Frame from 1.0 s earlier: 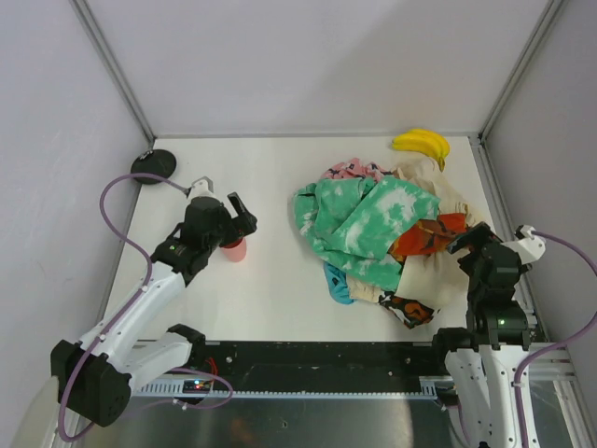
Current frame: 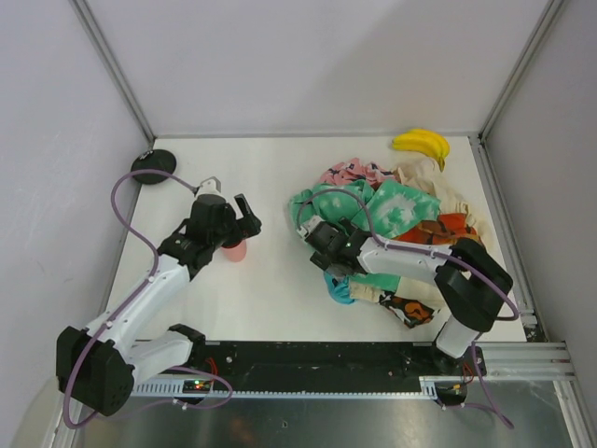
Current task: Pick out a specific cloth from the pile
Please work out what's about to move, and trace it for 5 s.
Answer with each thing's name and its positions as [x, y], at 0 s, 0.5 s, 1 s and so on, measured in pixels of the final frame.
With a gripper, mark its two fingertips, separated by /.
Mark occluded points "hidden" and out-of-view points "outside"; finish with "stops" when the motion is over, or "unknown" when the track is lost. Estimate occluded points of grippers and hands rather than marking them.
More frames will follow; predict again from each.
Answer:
blue cloth: [343, 275] [357, 259] [364, 253] [376, 244] [379, 244] [383, 247] [362, 234] [311, 195] [264, 160] [251, 148] [287, 125]
green tie-dye cloth: [362, 227] [375, 218] [391, 208] [419, 192] [427, 188] [427, 188] [421, 193] [409, 202] [399, 205] stops
pink patterned cloth: [358, 174] [376, 165] [381, 171] [383, 186] [385, 189] hidden [387, 173] [395, 156] stops
orange and brown cloth: [436, 231] [446, 208] [462, 210] [487, 217] [494, 220] [494, 220] [492, 221] [483, 221] [476, 219] stops
cream cloth: [429, 241] [446, 227] [455, 227] [466, 229] [470, 231] [470, 231] [468, 231] [461, 231] [456, 231] stops
black, orange and white camouflage cloth: [407, 309] [414, 295] [421, 290] [430, 282] [433, 281] [434, 281] [431, 285] [423, 290] [418, 290] stops
left gripper: [239, 196]/[258, 227] [239, 195]/[259, 226] [272, 198]/[288, 230] [343, 202]/[348, 238] [380, 208]/[381, 241] [398, 217]/[394, 239] [358, 208]/[355, 217] [290, 149]/[285, 160] [253, 83]/[247, 98] [247, 54]/[244, 71] [250, 45]/[251, 62]
right gripper: [312, 259]/[328, 270] [342, 230]/[352, 240] [363, 213]/[372, 219] [394, 183]/[405, 181] [410, 175]/[420, 173] [411, 175]/[422, 173] [407, 187]/[414, 192] [394, 205]/[398, 220] [379, 209]/[382, 229] [369, 196]/[366, 230] [370, 191]/[364, 227]

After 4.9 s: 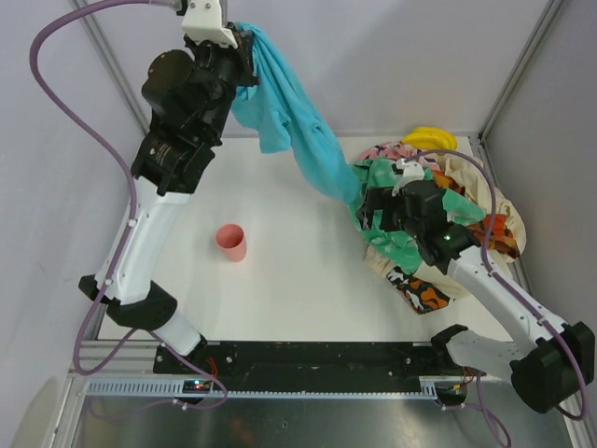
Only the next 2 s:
blue cloth: [294, 117] [262, 153] [258, 169] [262, 180] [262, 180]
left gripper: [251, 35]/[252, 54] [245, 77]/[246, 91] [227, 107]/[240, 127] [206, 133]/[235, 164] [220, 183]/[243, 214]
right gripper: [368, 190]/[362, 227] [378, 191]/[371, 228] [386, 195]/[378, 232] [394, 201]/[383, 237] [384, 220]/[375, 257]

